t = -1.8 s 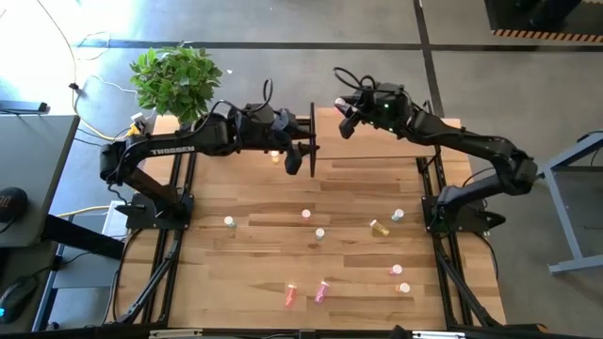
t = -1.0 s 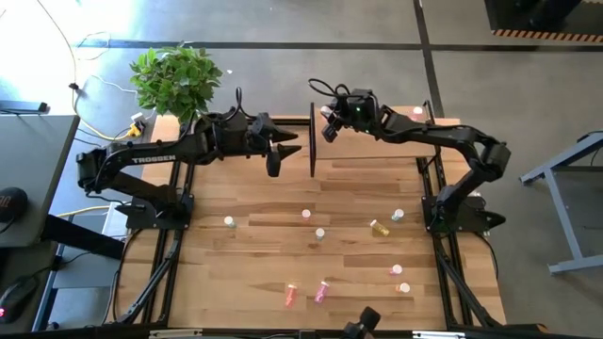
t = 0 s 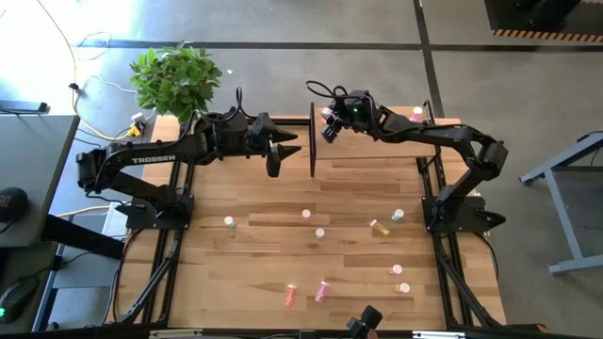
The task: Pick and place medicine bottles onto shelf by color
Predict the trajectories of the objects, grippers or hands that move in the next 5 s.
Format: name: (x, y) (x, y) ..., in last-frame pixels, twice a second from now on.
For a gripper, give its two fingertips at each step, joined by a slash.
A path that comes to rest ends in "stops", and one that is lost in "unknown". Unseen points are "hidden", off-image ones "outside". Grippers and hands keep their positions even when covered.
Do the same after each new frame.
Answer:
robot's left gripper: (298, 137)/(301, 147) (298, 137)/(301, 147) (298, 137)/(301, 148) (298, 137)/(301, 148) (283, 148)/(287, 158) (275, 157)/(281, 166) (274, 164)/(279, 172) (264, 158)/(271, 166) (266, 161)/(271, 168) (270, 160)/(275, 167) (274, 159)/(279, 166)
robot's right gripper: (322, 115)/(328, 108) (323, 111)/(329, 105) (332, 117)/(338, 111) (343, 142)/(349, 135) (346, 155)/(351, 148) (348, 158)/(353, 150) (349, 158)/(354, 151) (348, 158)/(353, 151) (347, 154)/(353, 147) stops

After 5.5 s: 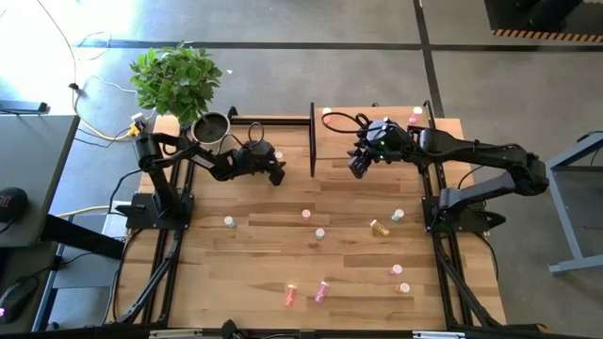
yellow bottle with white cap: (278, 158) (277, 158) (277, 157) (275, 159) (276, 162) (279, 166) (285, 179) (297, 196) (303, 195) stops
robot's left gripper: (279, 157)/(285, 163) (278, 157)/(284, 163) (278, 157)/(282, 160) (279, 160)/(282, 163) (274, 160)/(277, 163) (284, 169)/(285, 174) (290, 183)/(291, 188) (300, 198)/(301, 204) (305, 196)/(306, 202) stops
robot's right gripper: (348, 152)/(354, 145) (348, 152)/(354, 145) (348, 152)/(354, 145) (346, 152)/(352, 145) (338, 153)/(343, 145) (324, 156)/(326, 143) (322, 155)/(323, 140) (310, 194)/(308, 179) (304, 203)/(301, 189) (303, 200)/(301, 187) (303, 198)/(302, 191)

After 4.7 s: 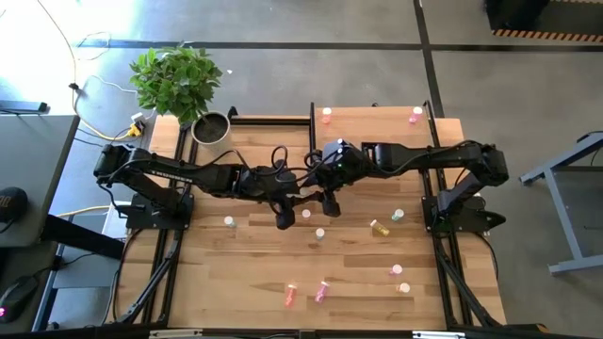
yellow bottle with white cap: (304, 193) (304, 193) (307, 187) (339, 144) (371, 101) (374, 107) (364, 113) (359, 113) (357, 112) (357, 115) (354, 117)
robot's left gripper: (308, 193)/(309, 199) (308, 193)/(309, 199) (308, 188)/(310, 200) (308, 164)/(311, 179) (306, 142)/(309, 156) (301, 132)/(305, 146) (299, 128)/(303, 141) stops
robot's right gripper: (303, 199)/(301, 190) (303, 198)/(302, 191) (305, 190)/(305, 182) (318, 155)/(320, 148) (365, 97)/(371, 91) (377, 105)/(383, 101) (361, 111)/(366, 106) (355, 114)/(360, 110) (355, 108)/(360, 103) (353, 114)/(358, 110) (351, 115)/(356, 111)

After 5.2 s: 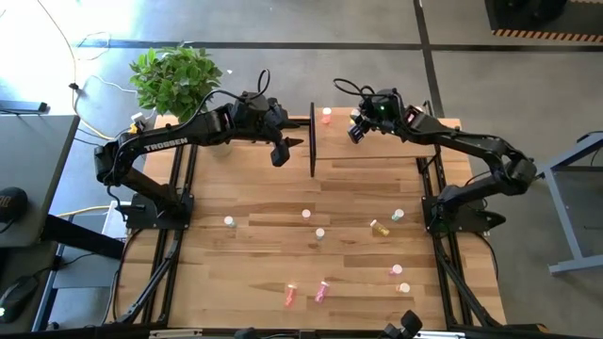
robot's left gripper: (299, 127)/(302, 140) (299, 127)/(302, 140) (299, 127)/(302, 141) (299, 127)/(302, 141) (297, 130)/(300, 143) (297, 130)/(300, 143) (299, 138)/(303, 150) (303, 148)/(306, 161) stops
robot's right gripper: (351, 116)/(356, 112) (352, 117)/(357, 112) (351, 116)/(358, 110) (352, 110)/(359, 103) (356, 133)/(362, 126) (373, 157)/(379, 151) (393, 178)/(400, 171) (404, 188)/(412, 179) (403, 201)/(410, 192) (400, 209)/(409, 202) (398, 212)/(406, 206)

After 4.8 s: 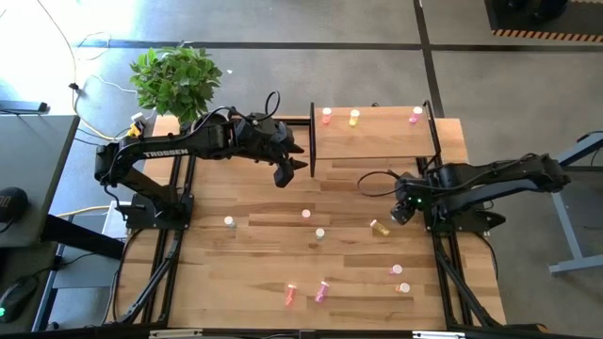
teal bottle with white cap: (397, 216) hidden hidden hidden hidden (374, 193) (371, 154) hidden hidden hidden hidden
robot's left gripper: (304, 152)/(307, 165) (304, 152)/(307, 164) (303, 152)/(307, 164) (304, 152)/(307, 164) (303, 152)/(307, 164) (300, 141)/(305, 153) (297, 133)/(302, 145) stops
robot's right gripper: (398, 212)/(406, 205) (396, 214)/(404, 208) (396, 215)/(404, 209) (397, 214)/(401, 210) (390, 214)/(394, 210) (377, 193)/(381, 189) (373, 153)/(378, 150) (379, 129)/(385, 126) (390, 121)/(395, 118) (385, 119)/(390, 115) (382, 120)/(386, 115)

